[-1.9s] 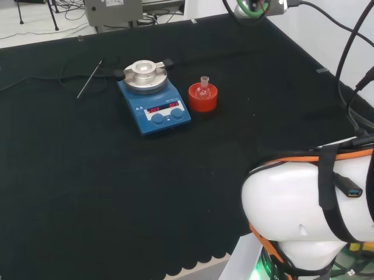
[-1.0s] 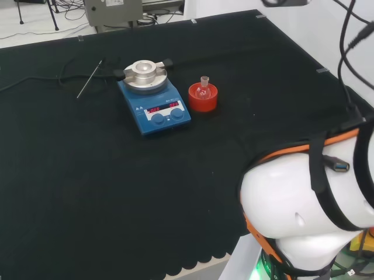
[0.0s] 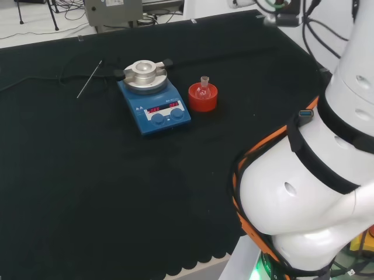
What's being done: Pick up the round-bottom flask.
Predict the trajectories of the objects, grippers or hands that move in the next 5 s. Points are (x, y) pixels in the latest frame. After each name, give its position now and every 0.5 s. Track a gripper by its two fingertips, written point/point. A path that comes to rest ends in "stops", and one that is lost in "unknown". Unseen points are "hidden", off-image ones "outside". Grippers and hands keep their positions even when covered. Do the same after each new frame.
robot gripper with white fingertips: (232, 4)/(239, 0) (221, 23)/(228, 15) (210, 41)/(218, 30) (201, 58)/(209, 44) (202, 69)/(211, 54) (202, 77)/(212, 62) (201, 82)/(210, 66) (198, 86)/(208, 70) (197, 90)/(207, 74) stops

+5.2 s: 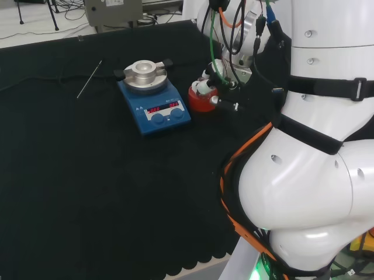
robot gripper with white fingertips: (195, 89)/(205, 75) (193, 89)/(202, 75) (190, 89)/(199, 76) (192, 88)/(201, 74) (194, 90)/(203, 75) (196, 90)/(205, 75) (197, 90)/(205, 76) (197, 90)/(206, 76) (199, 90)/(209, 75) (202, 91)/(213, 76) (200, 89)/(210, 78)

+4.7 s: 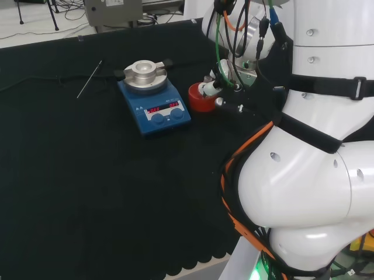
robot gripper with white fingertips: (202, 90)/(212, 76) (199, 88)/(208, 79) (202, 86)/(208, 80) (203, 85)/(208, 79) (195, 90)/(205, 74) (191, 94)/(196, 76) (189, 94)/(194, 79) (191, 95)/(193, 81) (190, 97)/(192, 79) (188, 98)/(189, 80) (188, 99)/(190, 83)

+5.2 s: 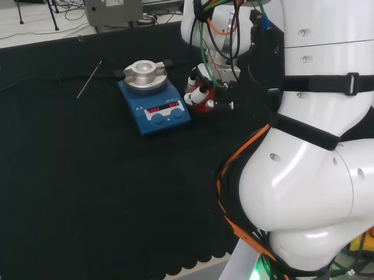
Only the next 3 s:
clear glass round-bottom flask: (198, 93) (198, 94) (198, 94) (198, 92) (199, 85) (200, 76) (200, 72)
robot gripper with white fingertips: (188, 100)/(191, 84) (187, 99)/(189, 89) (187, 98)/(189, 89) (187, 94)/(190, 85) (188, 85)/(191, 76) (190, 76)/(194, 66) (191, 71)/(196, 62)

